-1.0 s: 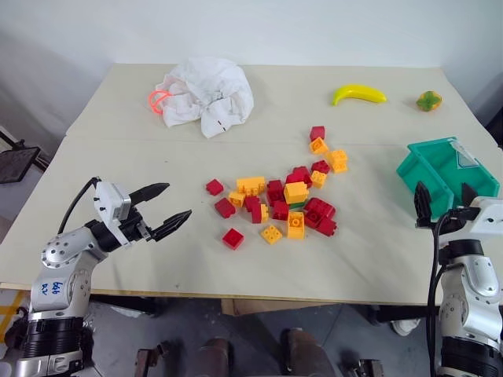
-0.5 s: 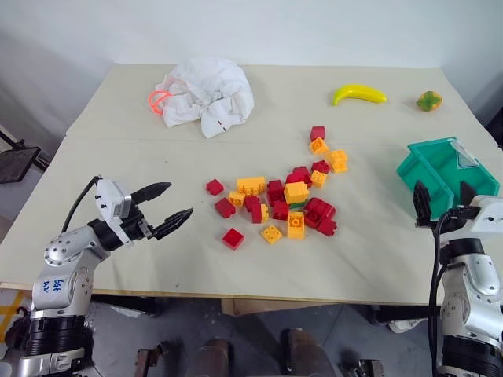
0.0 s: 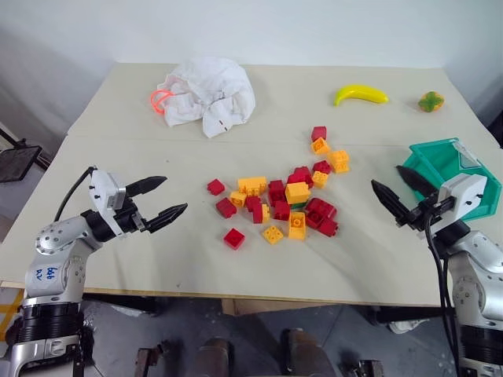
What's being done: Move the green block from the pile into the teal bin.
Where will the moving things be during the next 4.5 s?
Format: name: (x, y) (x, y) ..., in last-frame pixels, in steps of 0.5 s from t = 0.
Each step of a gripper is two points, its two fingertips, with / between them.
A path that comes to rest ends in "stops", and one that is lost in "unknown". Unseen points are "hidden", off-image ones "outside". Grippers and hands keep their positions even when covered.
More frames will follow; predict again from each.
green block: (298, 202) (299, 202) (295, 201) (296, 198) (295, 204) (293, 204) (297, 205) (336, 195) (399, 178) (461, 162)
yellow block: (297, 192) (299, 193) (296, 186) (305, 155) (308, 156) stops
small red block: (303, 174) (304, 175) (299, 173) (284, 156) stops
small red block: (296, 181) (298, 181) (294, 175) (299, 170) (300, 170) (298, 170) (303, 170) (303, 169) (299, 167) (295, 165)
small red block: (306, 181) (307, 182) (303, 181) (303, 181) (301, 185) (295, 179) (299, 179) (299, 178) (298, 175) (297, 173)
large red block: (320, 213) (321, 214) (317, 213) (317, 213) (321, 225) stops
small red block: (328, 227) (329, 228) (325, 227) (325, 227) (325, 238) stops
left gripper: (167, 177)/(188, 204) (169, 201)/(183, 234) (175, 200)/(189, 232) (185, 196)/(200, 229) (188, 200)/(203, 232) (190, 197)/(203, 231) (194, 195)/(207, 229) (205, 190)/(218, 225) (222, 183)/(236, 219) (239, 176)/(253, 213)
right gripper: (371, 180)/(396, 166) (325, 231)/(327, 228) (272, 192)/(273, 189) (298, 174)/(299, 170) (321, 198)/(323, 196) (364, 220)/(377, 199) (306, 213)/(327, 190) (326, 202)/(346, 183) (388, 186)/(408, 173) (450, 170)/(469, 163)

